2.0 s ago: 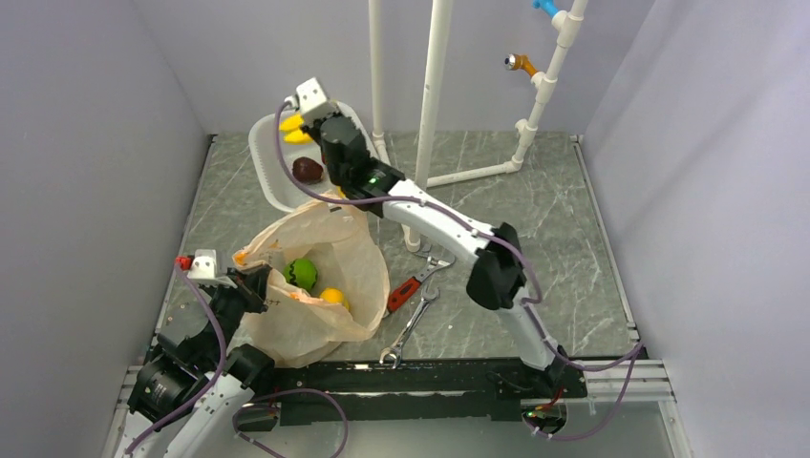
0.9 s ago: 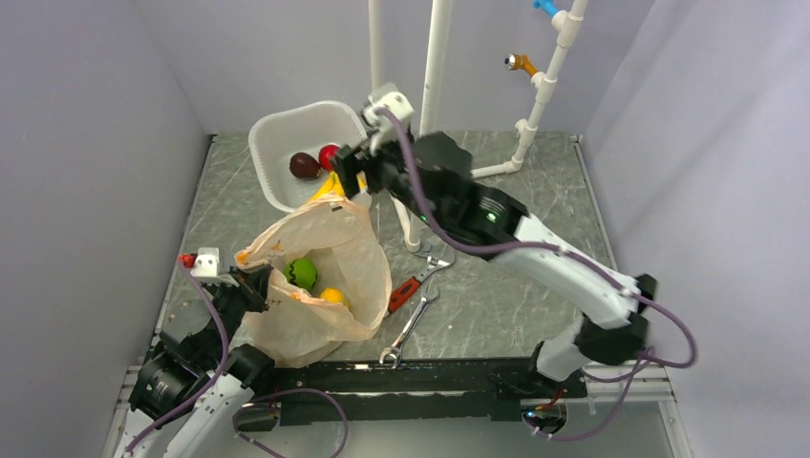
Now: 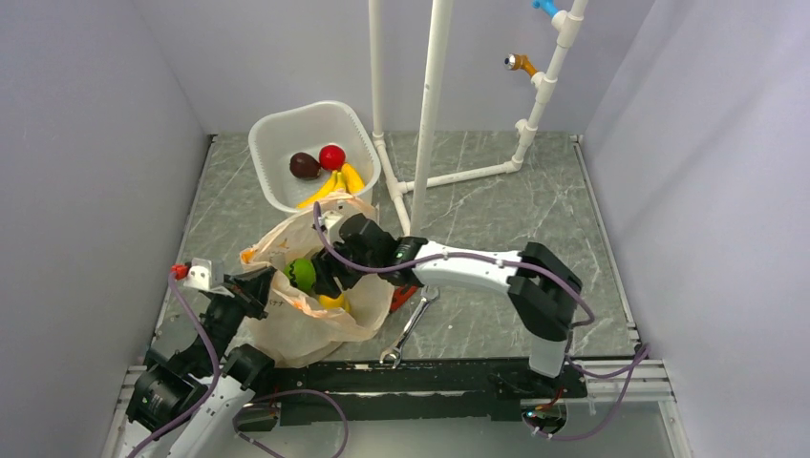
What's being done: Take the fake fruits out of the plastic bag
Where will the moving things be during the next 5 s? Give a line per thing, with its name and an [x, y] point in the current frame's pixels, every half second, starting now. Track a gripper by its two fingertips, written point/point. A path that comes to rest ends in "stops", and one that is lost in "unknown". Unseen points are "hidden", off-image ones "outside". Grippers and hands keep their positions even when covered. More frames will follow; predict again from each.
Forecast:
translucent orange plastic bag: [319, 282] [316, 278] [320, 269] [320, 278] [317, 292] [315, 289] [316, 288] [318, 289] [323, 254] [330, 241] [320, 269]
grey-green netted melon: hidden hidden hidden hidden [296, 296] [296, 296] [294, 296] [295, 295] hidden hidden [313, 277]
small green striped watermelon: [301, 273] [299, 272] [310, 260] [314, 260] [313, 265] [315, 265] [316, 264] [316, 264] [316, 254] [326, 243] [325, 249]
yellow lemon: [333, 301] [333, 304] hidden hidden [335, 307] [335, 307] [335, 307] [336, 307] hidden hidden [352, 291]
robot's left gripper: [272, 266]/[272, 266] [273, 267]/[273, 267] [264, 258]/[264, 258] [273, 231]/[273, 231] [274, 301]/[278, 301] [253, 304]/[288, 297] [222, 303]/[253, 289] [249, 307]/[270, 295] [277, 243]/[277, 243] [281, 221]/[281, 221] [259, 286]/[282, 289]
robot's right gripper: [316, 290]/[330, 275] [287, 310]/[302, 285] [288, 282]/[318, 262] [320, 276]/[350, 257] [315, 293]/[339, 267] [323, 330]/[338, 303] [353, 309]/[378, 308] [364, 315]/[391, 329] [362, 278]/[362, 278] [361, 248]/[361, 248] [362, 304]/[366, 298]

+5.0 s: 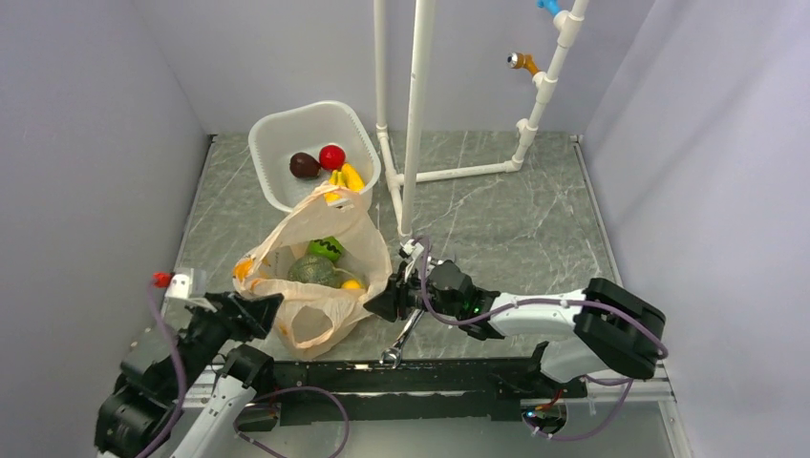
translucent orange plastic bag: [319, 272] [318, 272] [317, 276] [317, 297] [312, 300] [324, 289] [329, 286] [325, 289] [316, 290] stops
grey-green netted melon: [313, 277] [313, 277] [313, 278] [313, 284] [309, 283] [313, 282] [314, 281] [312, 284] [312, 279] [329, 274] [340, 220]
small green striped watermelon: [325, 249] [325, 249] [325, 253] [323, 267] [326, 252] [331, 255] [332, 253] [330, 255] [332, 254] hidden [333, 253]
robot's left gripper: [254, 290]/[281, 293] [224, 269]/[266, 274] [263, 235]/[304, 245] [285, 241]/[285, 241] [290, 237]/[290, 237] [303, 240]/[303, 240] [304, 240]/[304, 240] [303, 239]/[303, 239] [300, 239]/[300, 239] [292, 241]/[292, 241] [286, 241]/[286, 241]
robot's right gripper: [363, 306]/[370, 298] [373, 293]/[391, 274] [325, 307]/[340, 290] [326, 360]/[332, 348] [314, 308]/[334, 284] [344, 295]/[367, 273] [353, 279]/[364, 270] [349, 266]/[350, 265] [339, 255]/[340, 254] [349, 247]/[350, 246] [360, 189]/[361, 187]

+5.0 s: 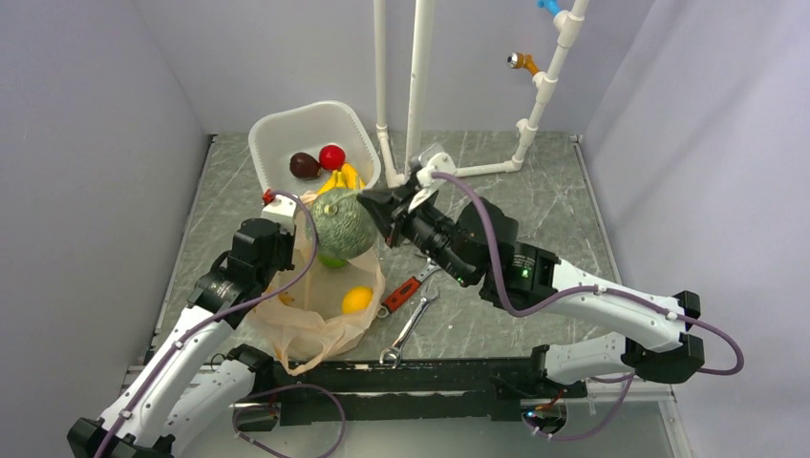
yellow banana bunch: [324, 191] [324, 191] [324, 191] [319, 195] [320, 195] [313, 190] [304, 187] stops
grey-green netted melon: [342, 224] [315, 140] [320, 132] hidden [334, 179] [337, 185] stops
robot's right gripper: [359, 193]/[361, 192] [347, 103]/[349, 102] [332, 104]/[333, 103] [331, 140]/[347, 127] [343, 153]/[369, 136] [369, 217]/[397, 195] [347, 312]/[358, 282] [329, 292]/[349, 268] [308, 276]/[336, 249] [316, 257]/[340, 236] [315, 265]/[336, 243]

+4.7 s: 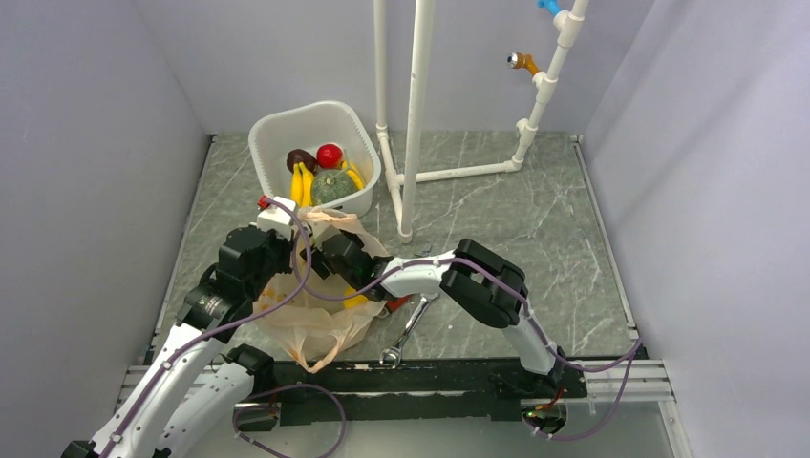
small green striped watermelon: hidden hidden [352, 277] [374, 232] [344, 170] hidden hidden [343, 153] stops
robot's left gripper: [290, 238]/[290, 238] [289, 238]/[289, 238] [287, 238]/[287, 238] [276, 236]/[276, 236] [268, 236]/[268, 236] [266, 236]/[266, 236] [270, 237]/[270, 237] [270, 237]/[270, 237] [278, 238]/[278, 238] stops
robot's right gripper: [316, 256]/[338, 237] [311, 271]/[332, 247] [341, 290]/[361, 264] [368, 244]/[393, 214] [327, 175]/[361, 151] [321, 148]/[348, 130] [331, 159]/[360, 141] [323, 151]/[357, 133] [357, 250]/[388, 226] [374, 296]/[392, 277] [323, 292]/[339, 275]

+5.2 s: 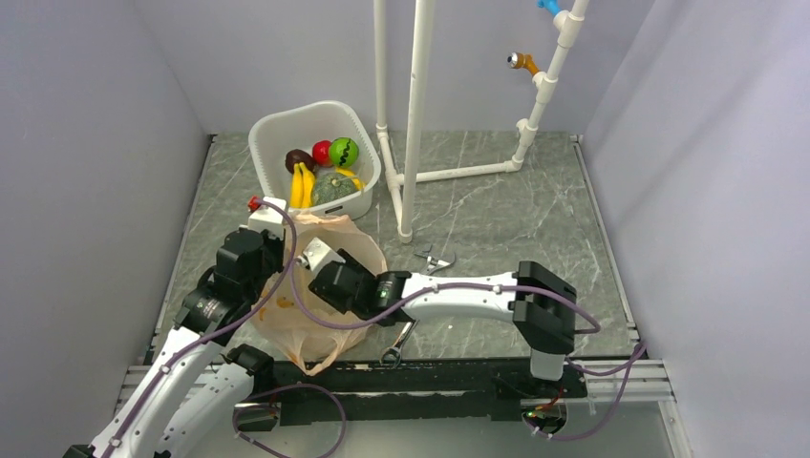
yellow lemon: hidden [354, 309] [349, 314] [350, 301] [352, 287] [358, 271] [358, 245] [356, 203] hidden [323, 146] [319, 167]
robot's left gripper: [278, 238]/[278, 238] [279, 238]/[279, 238] [279, 238]/[279, 238] [280, 239]/[280, 239] [280, 239]/[280, 239] [280, 239]/[280, 239] [275, 239]/[275, 239] [245, 238]/[245, 238] stops
robot's right gripper: [337, 289]/[351, 272] [350, 321]/[364, 288] [342, 326]/[355, 291] [344, 299]/[362, 275] [334, 285]/[356, 261] [332, 287]/[348, 263] [332, 270]/[346, 240] [336, 203]/[364, 180] [313, 163]/[345, 148] [301, 133]/[336, 120] [312, 161]/[345, 145]

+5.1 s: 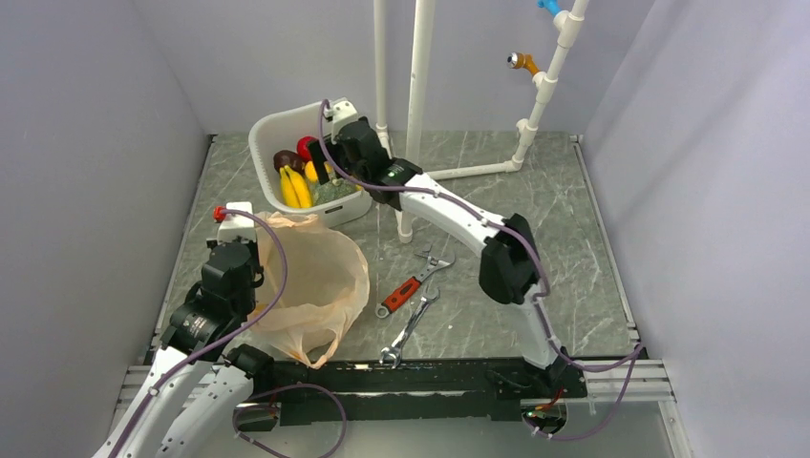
translucent orange plastic bag: [306, 290] [310, 292] [320, 300] [319, 300] [321, 301] [324, 311] [328, 316] [325, 313] [355, 292] [380, 276] [383, 272]
robot's left gripper: [239, 238]/[239, 238] [257, 237]/[257, 237] [304, 241]/[304, 241] [315, 247]/[315, 247] [315, 248]/[315, 248] [315, 248]/[315, 248] [306, 245]/[330, 255] [268, 287]/[303, 289] [261, 317]/[295, 306] [323, 296]/[344, 295] [315, 258]/[315, 258]
robot's right gripper: [316, 165]/[349, 149] [326, 207]/[363, 187] [393, 259]/[422, 236] [344, 332]/[351, 309] [336, 310]/[346, 291] [343, 343]/[351, 307] [338, 344]/[355, 308] [327, 335]/[349, 300] [342, 277]/[370, 256] [332, 279]/[359, 256] [303, 284]/[326, 262]

